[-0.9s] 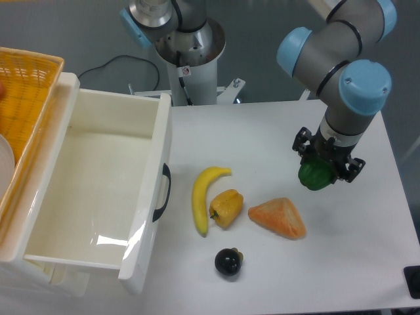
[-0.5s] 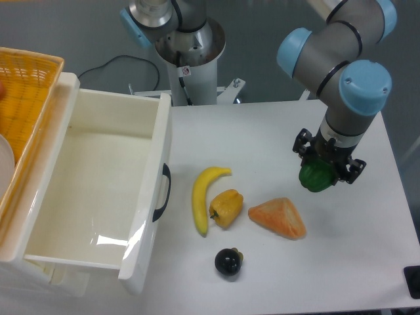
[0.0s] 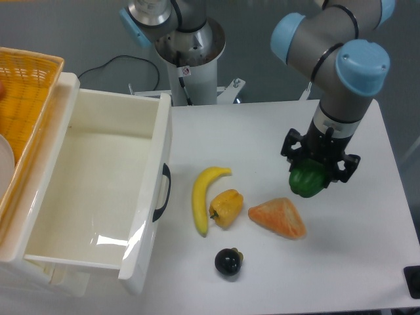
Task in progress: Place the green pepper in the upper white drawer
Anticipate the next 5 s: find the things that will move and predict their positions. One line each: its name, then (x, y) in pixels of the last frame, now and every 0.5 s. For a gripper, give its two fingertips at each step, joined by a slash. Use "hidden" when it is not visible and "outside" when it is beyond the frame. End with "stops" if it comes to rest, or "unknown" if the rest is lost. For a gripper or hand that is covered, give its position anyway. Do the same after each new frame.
green bell pepper: (308, 179) (276, 184) (219, 174) (167, 163) (125, 160) (100, 165) (91, 174) (91, 181) (91, 190) stops
gripper: (322, 183)/(299, 173) (289, 191)/(265, 183) (233, 187)/(206, 178) (183, 172)/(156, 162) (135, 172)/(108, 159) (112, 177)/(88, 163) (102, 188)/(79, 174) (104, 195)/(81, 181) (109, 198)/(76, 177) (111, 196)/(74, 173) (124, 192)/(84, 170)

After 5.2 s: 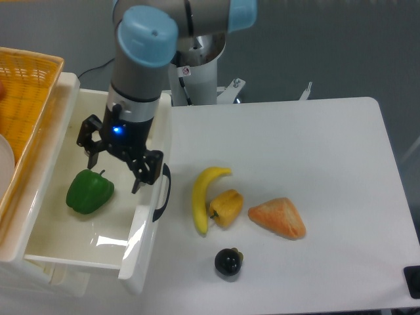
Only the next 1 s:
gripper: (134, 193)/(91, 171) (188, 197)/(141, 179) (251, 208)/(207, 195)

